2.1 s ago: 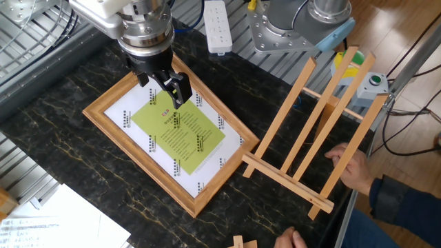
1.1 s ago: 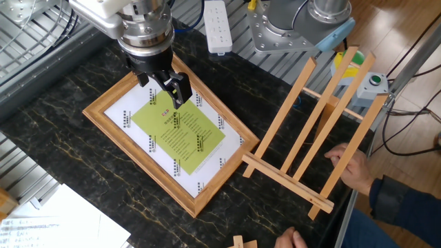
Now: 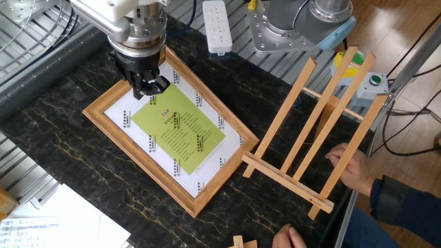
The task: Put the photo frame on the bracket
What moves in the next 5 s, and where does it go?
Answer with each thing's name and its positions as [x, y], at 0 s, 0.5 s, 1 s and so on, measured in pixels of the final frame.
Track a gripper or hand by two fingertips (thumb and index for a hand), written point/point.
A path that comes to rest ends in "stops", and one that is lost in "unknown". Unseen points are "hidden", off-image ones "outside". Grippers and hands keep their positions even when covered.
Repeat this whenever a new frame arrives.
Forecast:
human hand on the right: [330, 156]/[326, 156] [331, 156]/[326, 156] [331, 156]/[326, 156] [321, 152]/[323, 148] stops
gripper: [141, 96]/[141, 95] [139, 92]/[138, 92] [138, 95]/[137, 95] [139, 100]/[139, 100] [133, 96]/[133, 95] [138, 89]/[138, 89] [118, 68]/[118, 68] [120, 71]/[120, 71] [118, 63]/[118, 63] [114, 70]/[113, 69] [117, 56]/[100, 52]

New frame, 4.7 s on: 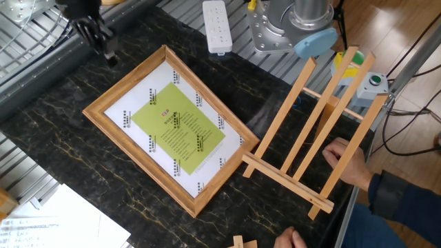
gripper: [118, 68]/[106, 62] [118, 55]/[101, 51] [124, 61]/[109, 60] [129, 69]/[115, 68] [133, 75]/[119, 75] [136, 78]/[123, 78] [141, 84]/[129, 83] [142, 83]/[134, 83] [139, 81]/[139, 81] [135, 79]/[135, 79] [135, 75]/[135, 75]

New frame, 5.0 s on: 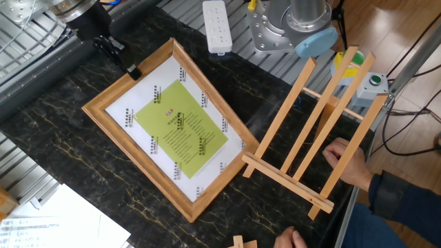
gripper: [135, 76]/[135, 76] [134, 71]/[134, 70] [129, 72]/[129, 72] [127, 71]/[127, 71] [131, 72]/[130, 72] [132, 71]/[127, 71] [135, 70]/[124, 70] [136, 69]/[124, 69] [139, 68]/[126, 69] [135, 66]/[123, 66] [130, 68]/[118, 68]

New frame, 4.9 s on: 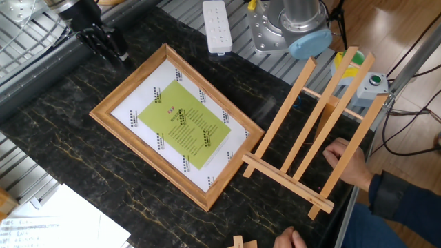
wooden photo frame: [180, 126] [180, 126] [180, 126] [180, 126] [181, 127] [182, 127] [183, 128] [184, 127] [185, 127] [184, 120] [183, 112]
gripper: [130, 67]/[118, 66] [130, 70]/[118, 70] [130, 72]/[118, 74] [127, 79]/[116, 81] [128, 86]/[118, 88] [130, 91]/[122, 93] [129, 97]/[126, 97] [126, 98]/[126, 98] [128, 95]/[128, 95] [130, 86]/[129, 86] [127, 76]/[127, 76]

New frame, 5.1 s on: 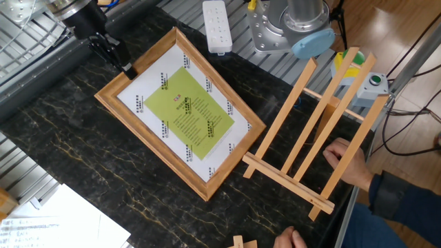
wooden photo frame: [183, 112] [184, 112] [183, 112] [183, 110] [184, 107] [186, 104] [186, 104] [186, 103] [186, 103] stops
gripper: [127, 75]/[127, 75] [127, 74]/[127, 74] [130, 75]/[130, 75] [133, 71]/[133, 71] [135, 64]/[135, 64] [139, 64]/[138, 64] [140, 63]/[140, 63] [141, 58]/[141, 58] [141, 58]/[141, 58] [140, 58]/[140, 58] [137, 62]/[137, 62]

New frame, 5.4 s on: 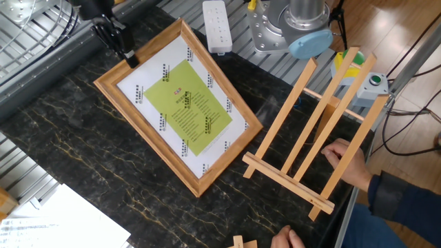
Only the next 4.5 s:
wooden photo frame: [181, 106] [180, 107] [177, 108] [177, 105] [169, 90] [164, 81] [159, 71] [156, 69] [152, 69] [149, 66]
gripper: [131, 64]/[131, 64] [130, 65]/[130, 65] [125, 68]/[125, 68] [126, 63]/[126, 63] [120, 50]/[120, 50] [116, 40]/[116, 40] [113, 28]/[113, 28] [111, 26]/[111, 26] [107, 23]/[107, 23] [105, 21]/[105, 20]

